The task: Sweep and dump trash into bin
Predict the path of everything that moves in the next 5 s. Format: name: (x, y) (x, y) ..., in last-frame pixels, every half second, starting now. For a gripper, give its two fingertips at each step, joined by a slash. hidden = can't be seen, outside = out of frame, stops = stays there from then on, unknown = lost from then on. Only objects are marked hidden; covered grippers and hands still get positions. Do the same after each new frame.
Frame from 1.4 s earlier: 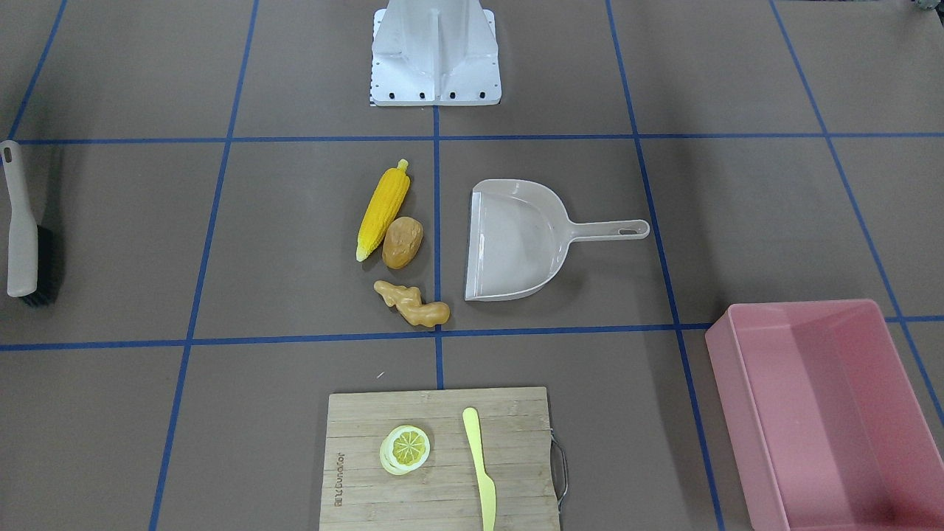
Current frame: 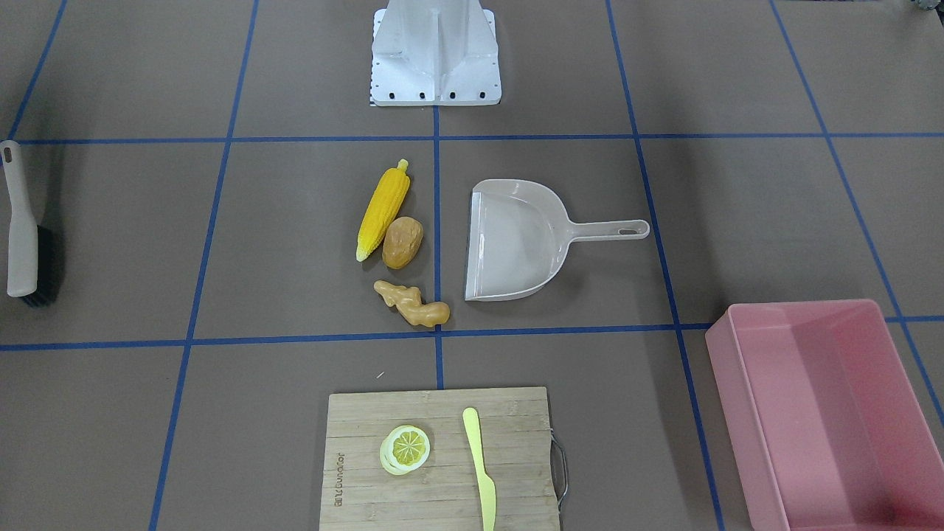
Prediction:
robot's left gripper: outside outside outside outside (925, 214)/(868, 177) (772, 246)/(720, 199) (672, 246)/(629, 194) (652, 242)/(617, 187) (624, 235)/(596, 180) (607, 230)/(588, 176) (597, 225)/(587, 175)
robot's right gripper: outside outside outside outside outside outside (11, 160)/outside (33, 157)/outside (28, 152)/outside (39, 159)/outside (46, 163)/outside

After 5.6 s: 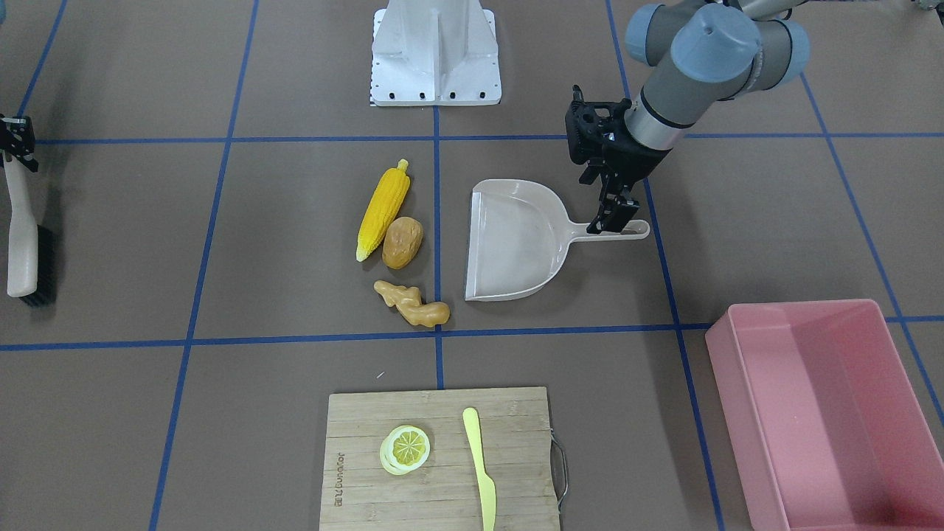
white hand brush with black bristles: (25, 236) (57, 231) (89, 226) (121, 221) (172, 213) (224, 205) (282, 201) (340, 198) (356, 207) (369, 217) (389, 240)
yellow corn cob: (382, 209) (382, 209) (382, 209) (382, 209) (382, 209) (382, 209) (382, 209) (382, 209) (390, 209) (398, 209) (409, 212)
brown potato: (403, 242) (403, 242) (403, 242) (403, 242) (403, 242) (403, 242) (403, 242) (403, 242) (410, 243) (417, 245) (437, 246)
robot's left gripper: (592, 232)/(584, 186) (603, 249)/(595, 204) (598, 264)/(591, 220) (581, 258)/(577, 216) (574, 255)/(571, 213) stops
robot's right gripper: (38, 169)/(15, 174) (44, 166)/(28, 170) (80, 154)/(63, 158) (138, 142)/(121, 144) (180, 133)/(165, 133) (244, 127)/(229, 126) (317, 118)/(302, 118) (357, 126)/(342, 125) (375, 135)/(361, 135) (389, 150)/(375, 150) (416, 175)/(402, 173)

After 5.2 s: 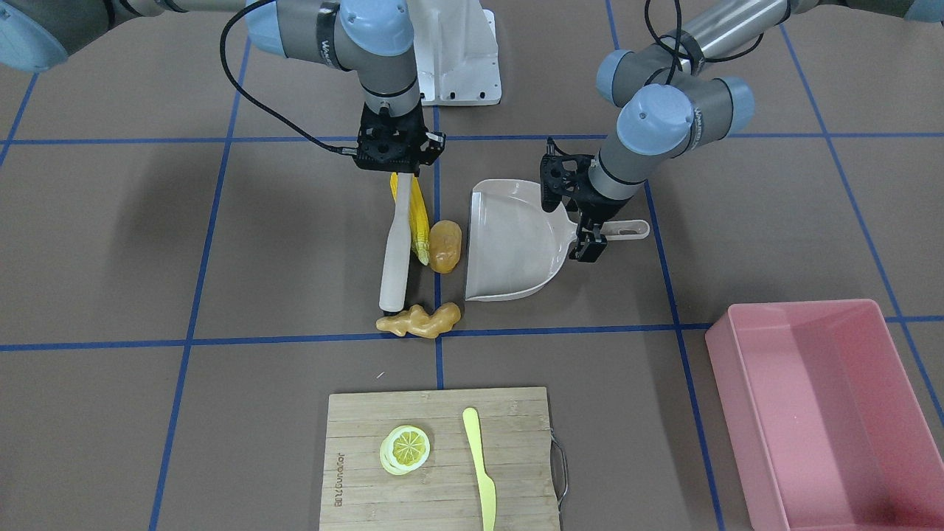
white hand brush with black bristles: (397, 248) (401, 239) (404, 230) (399, 207) (394, 184) (389, 166) (386, 187) (412, 194) (438, 201) (462, 205) (472, 216)
yellow corn cob: (413, 212) (417, 212) (420, 211) (419, 210) (418, 210) (418, 209) (419, 208) (441, 207) (462, 207) (481, 203) (494, 200)
brown potato: (444, 246) (447, 246) (450, 245) (450, 245) (450, 245) (450, 245) (451, 245) (469, 250) (487, 256) (510, 266) (520, 268)
robot's right gripper: (428, 184)/(413, 182) (436, 181)/(421, 180) (419, 149)/(404, 148) (403, 111)/(388, 112) (374, 98)/(358, 98) (386, 93)/(371, 94) (389, 126)/(375, 126) (403, 138)/(388, 139) (431, 130)/(417, 132) (447, 129)/(433, 132) (461, 137)/(447, 141)

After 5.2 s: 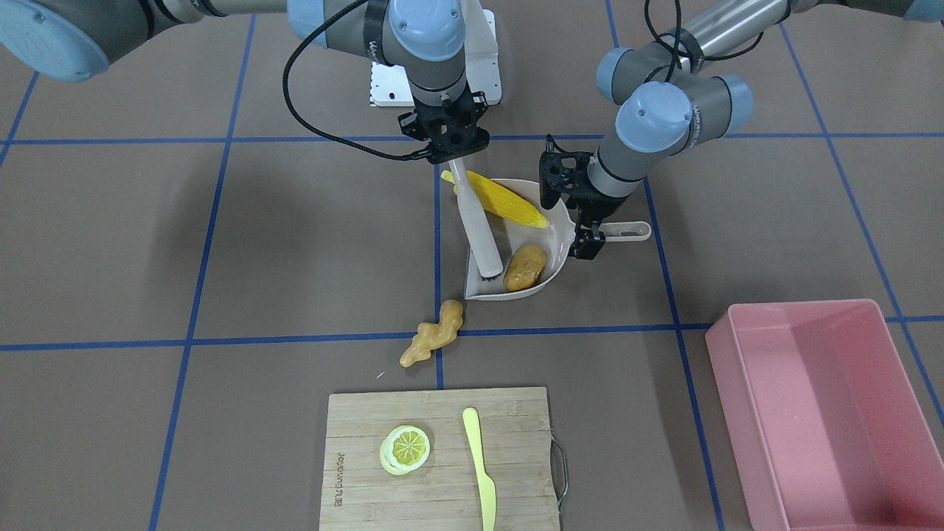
white hand brush with black bristles: (476, 220) (439, 211) (411, 216) (399, 244) (386, 273) (398, 296) (411, 319) (405, 297) (398, 276) (391, 255) (382, 248)
ginger root: (434, 335) (434, 335) (434, 335) (434, 335) (434, 335) (434, 335) (434, 335) (436, 323) (439, 311) (441, 299) (444, 295)
robot's right gripper: (456, 138)/(442, 142) (430, 123)/(415, 127) (377, 118)/(361, 120) (355, 147)/(339, 151) (348, 182)/(332, 188) (342, 217)/(326, 224) (363, 242)/(349, 250) (360, 239)/(347, 248) (344, 207)/(330, 215) (339, 169)/(326, 178) (351, 152)/(337, 161)

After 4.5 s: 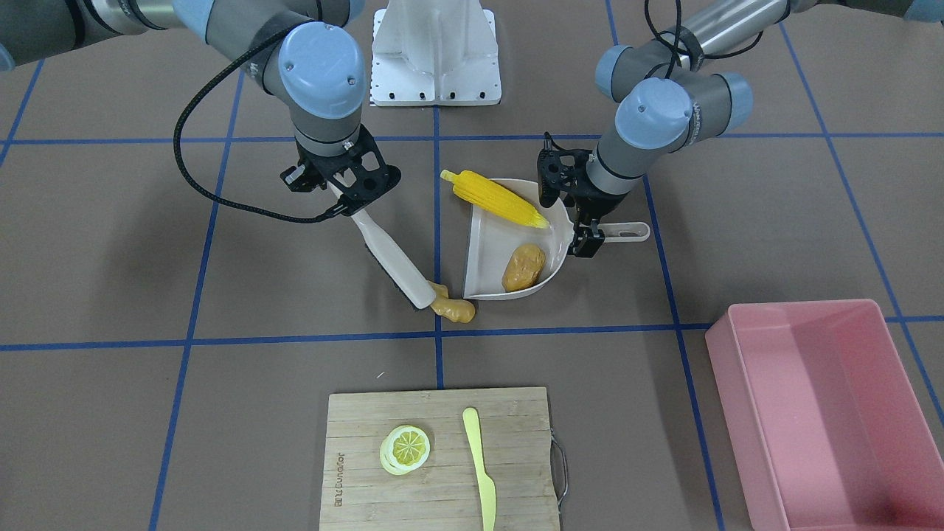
white hand brush with black bristles: (391, 255) (382, 248) (373, 240) (366, 247) (371, 284) (389, 273) (408, 261) (425, 251) (436, 247) (447, 242) (457, 237)
ginger root: (441, 299) (444, 295) (446, 291) (448, 288) (447, 288) (454, 287) (461, 287) (467, 286) (472, 286) stops
robot's right gripper: (339, 169)/(326, 178) (351, 152)/(337, 161) (329, 141)/(314, 150) (289, 168)/(274, 177) (331, 193)/(315, 200) (362, 181)/(348, 188) (371, 178)/(357, 185) (390, 172)/(376, 178) (402, 165)/(388, 172) (415, 155)/(400, 162) (423, 148)/(409, 154)

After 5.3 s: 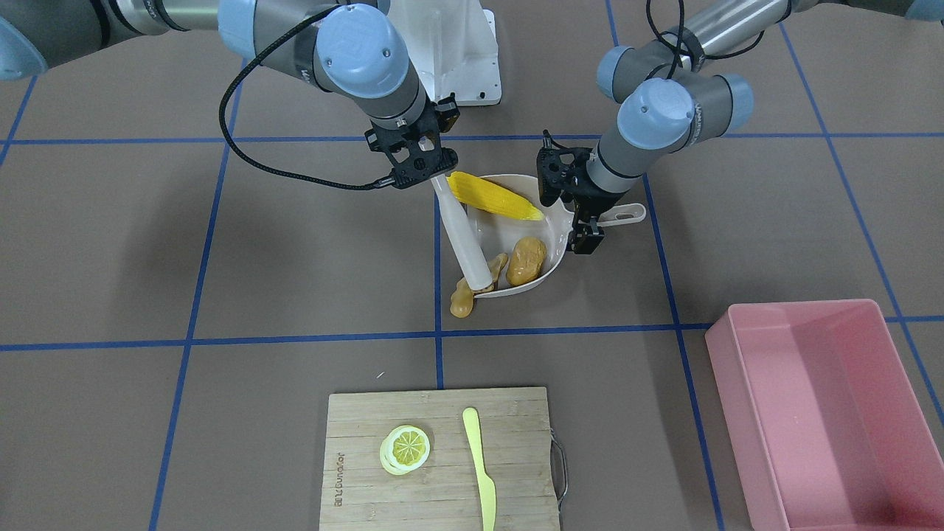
white hand brush with black bristles: (463, 235) (451, 252) (439, 270) (426, 288) (440, 282) (453, 277) (430, 262) (398, 244) (369, 227) (378, 214) (386, 200)
ginger root: (475, 286) (475, 286) (476, 285) (476, 285) (481, 278) (485, 271) (488, 265) (491, 258) stops
robot's right gripper: (432, 142)/(418, 148) (401, 151)/(386, 157) (363, 174)/(347, 180) (393, 198)/(378, 204) (401, 210)/(386, 216) (432, 189)/(417, 194) (445, 175)/(430, 180) (403, 163)/(388, 167) (371, 136)/(355, 137) (390, 132)/(375, 130) (405, 110)/(391, 108)

